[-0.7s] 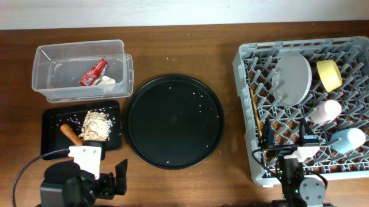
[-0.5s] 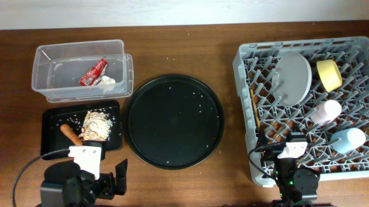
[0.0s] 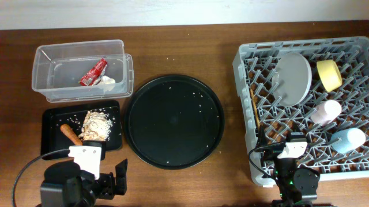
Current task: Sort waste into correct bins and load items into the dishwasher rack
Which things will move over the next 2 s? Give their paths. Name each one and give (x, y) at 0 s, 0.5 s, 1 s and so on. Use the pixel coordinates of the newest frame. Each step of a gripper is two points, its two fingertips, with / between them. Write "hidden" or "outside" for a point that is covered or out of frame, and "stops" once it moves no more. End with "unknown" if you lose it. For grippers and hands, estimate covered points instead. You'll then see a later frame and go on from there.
robot's left gripper: (91, 159)/(126, 162) (99, 126)/(132, 129) (104, 129)/(135, 133) (104, 129)/(135, 133) unknown

